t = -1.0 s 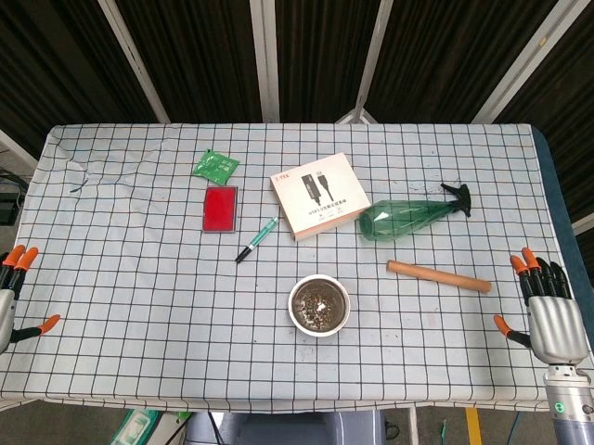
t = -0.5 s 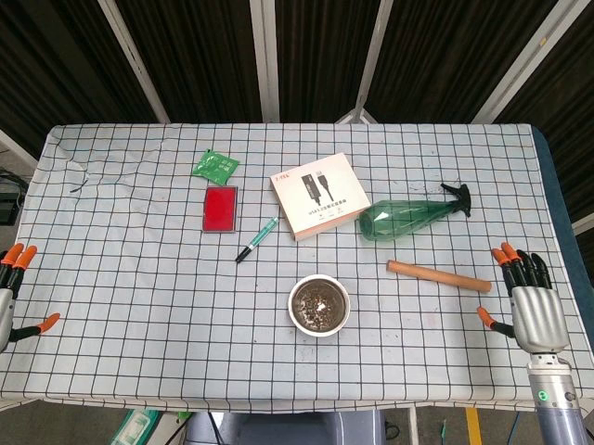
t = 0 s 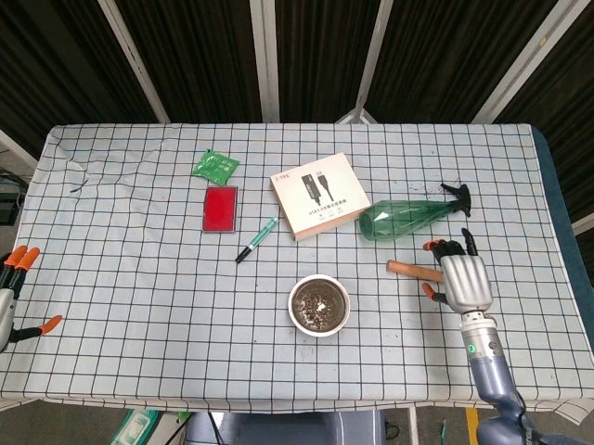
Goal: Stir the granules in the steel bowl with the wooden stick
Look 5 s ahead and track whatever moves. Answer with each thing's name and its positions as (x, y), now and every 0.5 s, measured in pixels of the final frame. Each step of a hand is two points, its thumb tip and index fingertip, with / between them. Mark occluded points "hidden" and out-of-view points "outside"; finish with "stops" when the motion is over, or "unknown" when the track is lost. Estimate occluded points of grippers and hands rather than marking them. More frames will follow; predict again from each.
wooden stick: (439, 276) (439, 276) (439, 276) (439, 276) (439, 276) (440, 277) (438, 281) (438, 275) (431, 269) (411, 262) (404, 259)
right robot hand: (423, 285)/(424, 247) (404, 275)/(405, 248) (397, 278)/(398, 252) (397, 277)/(398, 254) (399, 276)/(400, 258) (400, 275)/(402, 260) (400, 273)/(403, 259) (400, 268)/(405, 254) (405, 262)/(411, 244) (407, 256)/(411, 239) (408, 253)/(411, 237)

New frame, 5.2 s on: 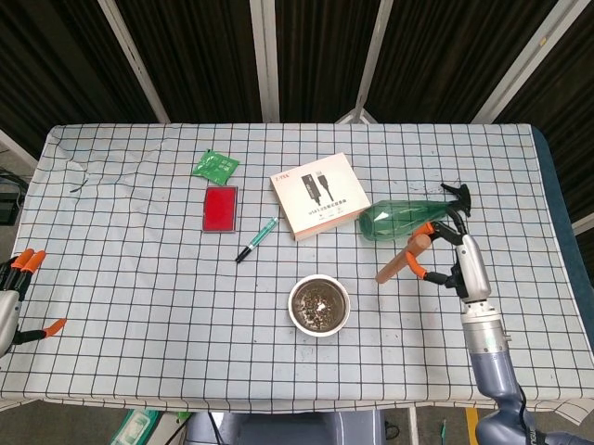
wooden stick: (405, 259) (369, 280) (332, 297) (330, 292) (331, 293) (332, 290) (333, 292) (337, 289) (367, 271) (424, 251) (467, 270)
right robot hand: (408, 253)/(411, 237) (376, 278)/(375, 261) (335, 294)/(336, 276) (331, 290)/(333, 274) (332, 292)/(333, 276) (335, 289)/(335, 273) (335, 291)/(335, 275) (338, 288)/(339, 272) (368, 270)/(370, 254) (424, 248)/(429, 232) (464, 239)/(464, 231)

